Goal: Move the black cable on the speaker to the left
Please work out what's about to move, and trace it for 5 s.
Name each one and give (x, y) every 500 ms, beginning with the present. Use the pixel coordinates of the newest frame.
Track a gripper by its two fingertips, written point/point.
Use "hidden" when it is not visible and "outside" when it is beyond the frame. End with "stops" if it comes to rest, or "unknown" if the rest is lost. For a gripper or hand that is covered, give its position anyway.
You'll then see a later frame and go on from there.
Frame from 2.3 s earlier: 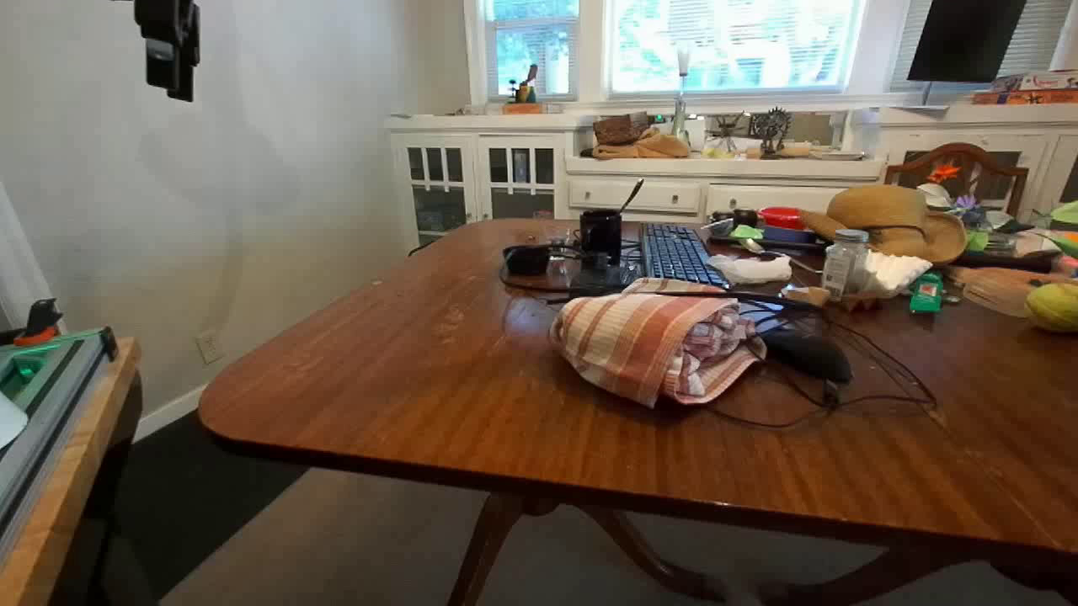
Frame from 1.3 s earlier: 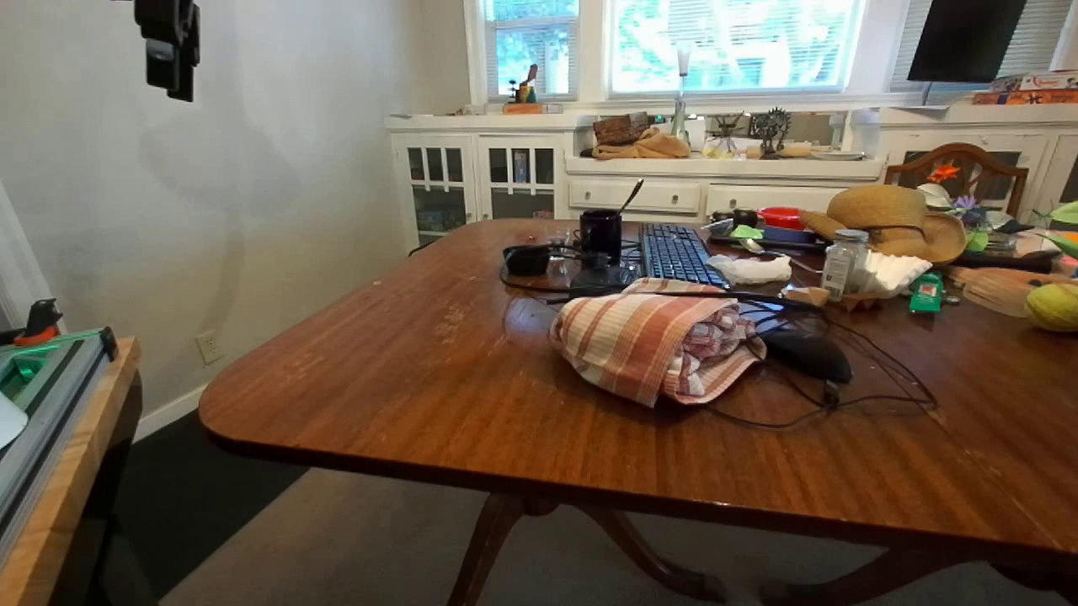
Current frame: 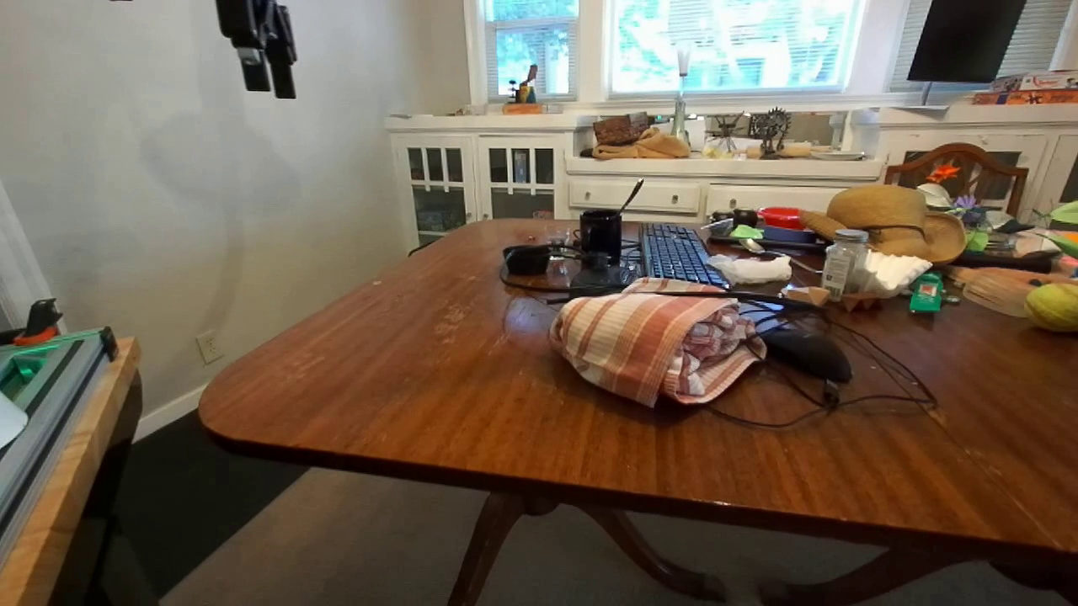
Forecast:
gripper: (266, 92)/(290, 99) (409, 100)/(436, 96) (497, 127)/(533, 117) (534, 170)/(579, 158) (536, 170)/(581, 157) (553, 190)/(597, 177) (561, 221)/(604, 210) (577, 238)/(611, 231) (581, 247)/(610, 242) (586, 255)/(612, 251) (584, 259)/(607, 257)

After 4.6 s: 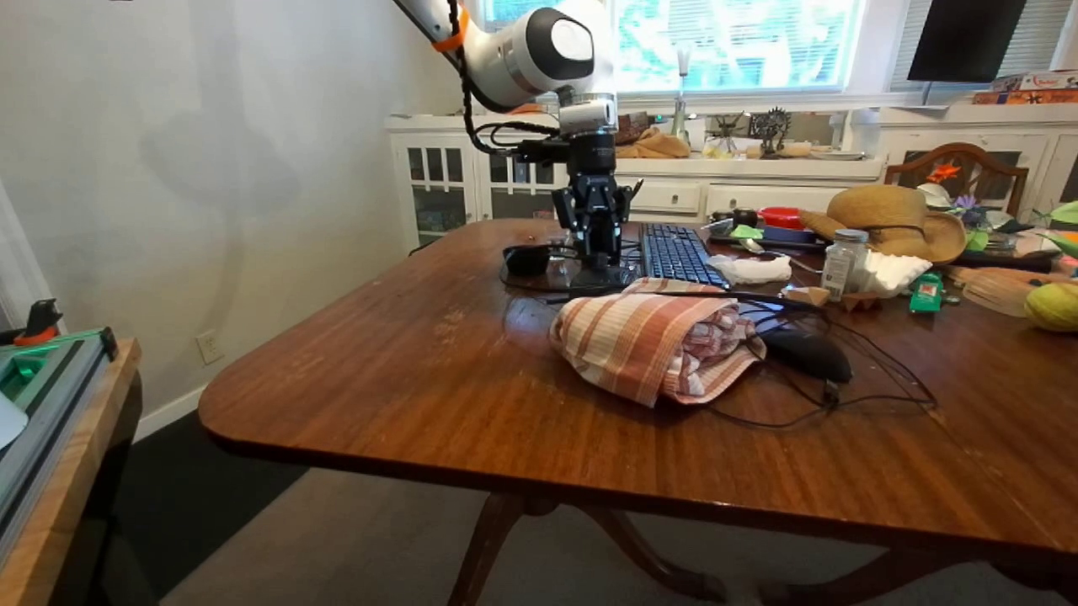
black cable: (549, 274) (549, 274) (549, 273) (551, 266) (532, 247) (510, 239) (500, 241) (495, 245) (492, 247) (495, 248) (503, 250)
gripper: (586, 256)/(611, 252) (584, 260)/(606, 258) (592, 263)/(603, 261) (596, 246)/(606, 245) (570, 202)/(577, 201) (553, 187)/(556, 186) (541, 191)/(540, 189) (529, 189)/(524, 187) (516, 200)/(511, 197) (520, 199)/(515, 196) (524, 208)/(518, 206)

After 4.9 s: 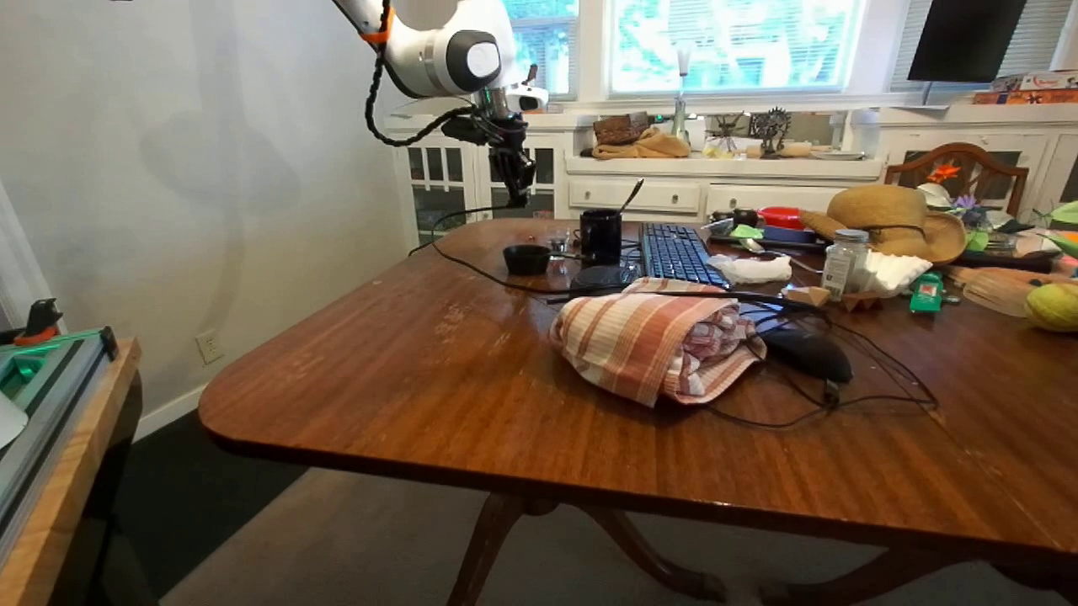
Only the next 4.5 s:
black cable: (500, 249) (511, 253) (517, 253) stops
gripper: (523, 205)/(517, 202) (535, 212)/(528, 210) (539, 212)/(532, 210) (535, 222)/(528, 221) (531, 220)/(524, 219) (522, 222)/(515, 221) (518, 228)/(507, 226) (524, 218)/(496, 215) (536, 183)/(505, 183) (552, 154)/(519, 155)

